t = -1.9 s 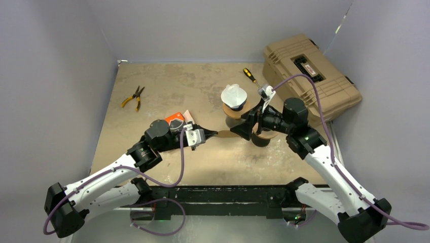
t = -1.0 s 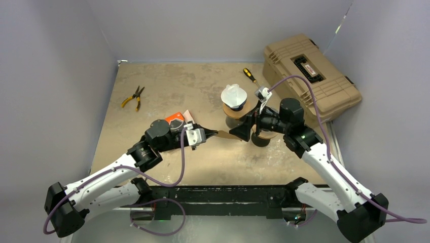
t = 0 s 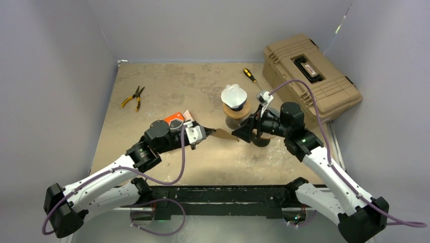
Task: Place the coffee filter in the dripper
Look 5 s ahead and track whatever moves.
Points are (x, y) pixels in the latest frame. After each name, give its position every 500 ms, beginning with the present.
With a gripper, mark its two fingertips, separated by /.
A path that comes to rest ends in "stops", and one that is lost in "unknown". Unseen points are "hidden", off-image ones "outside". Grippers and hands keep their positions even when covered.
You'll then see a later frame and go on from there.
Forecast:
robot's right gripper: (232, 132)/(240, 123) (232, 135)/(234, 131) (234, 133)/(234, 133) (237, 130)/(237, 129) (233, 132)/(240, 125) (231, 135)/(237, 125) (229, 134)/(235, 125) (229, 131)/(236, 121) (228, 130)/(235, 121) (228, 132)/(234, 122) (229, 135)/(236, 125)

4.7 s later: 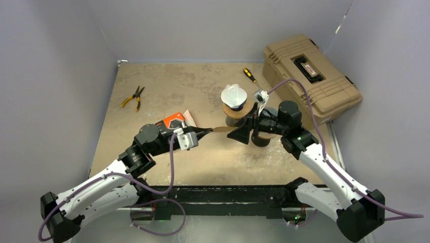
brown paper coffee filter: (224, 130) (222, 134) (221, 138) (220, 139) (217, 135) (222, 132) (221, 132) (221, 135) stops
robot's right gripper: (228, 134)/(234, 124) (230, 134)/(237, 124) (228, 134)/(235, 125) (228, 135)/(235, 126) (228, 135)/(234, 126) (229, 139)/(231, 132) (232, 133)/(236, 126) (231, 137)/(234, 130) stops

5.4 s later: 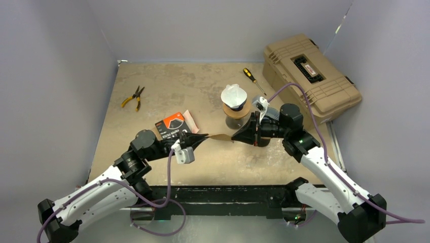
brown paper coffee filter: (220, 138) (222, 133) (228, 150) (236, 140) stops
robot's left gripper: (209, 135)/(210, 136) (212, 133)/(213, 135) (210, 109)/(218, 133) (205, 105)/(216, 129) (217, 135)/(226, 151) (219, 141)/(234, 152) (228, 141)/(237, 146) (230, 144)/(231, 145) (225, 137)/(233, 143) (227, 136)/(238, 141) (225, 139)/(226, 140)
robot's right gripper: (231, 137)/(231, 137) (232, 137)/(232, 137) (236, 125)/(236, 125) (239, 118)/(239, 118) (242, 118)/(248, 116) (246, 114)/(258, 110) stops

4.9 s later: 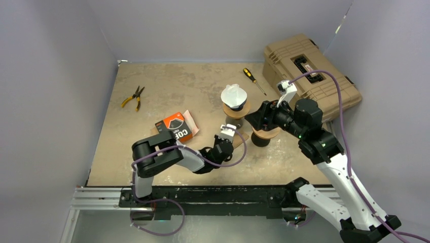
brown paper coffee filter: (236, 140) (225, 136) (220, 135) (220, 138) (221, 137) (224, 132) (241, 141) (239, 181) hidden hidden hidden
robot's left gripper: (227, 139)/(228, 139) (214, 134)/(215, 135) (209, 132)/(210, 133) (209, 135)/(210, 136) (210, 135)/(210, 136) (203, 116)/(218, 138) (211, 100)/(232, 116) (241, 112)/(258, 124) (229, 164)/(244, 177) (241, 181)/(243, 183) (235, 163)/(236, 164)
robot's right gripper: (246, 115)/(259, 111) (243, 117)/(256, 112) (232, 128)/(238, 120) (232, 138)/(233, 133) (233, 139)/(233, 139) (234, 131)/(234, 131) (249, 104)/(249, 104) (264, 103)/(264, 103) (262, 105)/(267, 104) (262, 105)/(268, 104) (257, 109)/(266, 107)

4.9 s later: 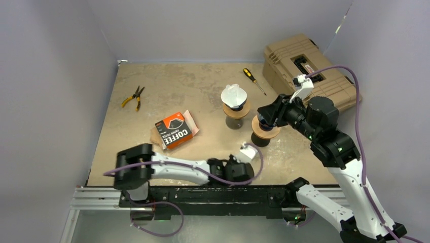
brown paper coffee filter: hidden (228, 127) (228, 126) (230, 121) (233, 117) (234, 116) (234, 115) (234, 114) (234, 115) stops
robot's left gripper: (237, 169)/(237, 170) (225, 128)/(226, 128) (224, 124)/(225, 124) (216, 117)/(233, 127) (203, 105)/(214, 108) (216, 109)/(220, 111) (223, 115)/(223, 116) (219, 111)/(220, 112) (211, 104)/(216, 107) (215, 113)/(220, 115) (216, 109)/(218, 111)
robot's right gripper: (259, 108)/(266, 107) (240, 120)/(252, 113) (234, 125)/(236, 120) (239, 118)/(239, 118) (242, 118)/(242, 118) (241, 118)/(241, 118) (240, 114)/(240, 114) (239, 115)/(239, 115) (241, 117)/(241, 117) stops

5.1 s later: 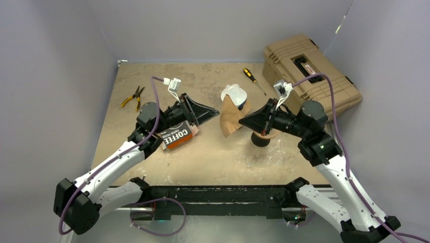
brown paper coffee filter: (231, 117) (230, 118) (225, 126) stops
robot's left gripper: (215, 109)/(218, 111) (226, 120)/(231, 121) (218, 112)/(220, 116) (218, 116)/(221, 119) (213, 115)/(214, 117) (211, 117)/(212, 118) (208, 112)/(211, 115) (205, 108)/(210, 112) (212, 106)/(216, 111) (212, 108)/(218, 113) (215, 109)/(217, 113)
robot's right gripper: (240, 119)/(240, 119) (240, 120)/(240, 120) (236, 124)/(236, 124) stops

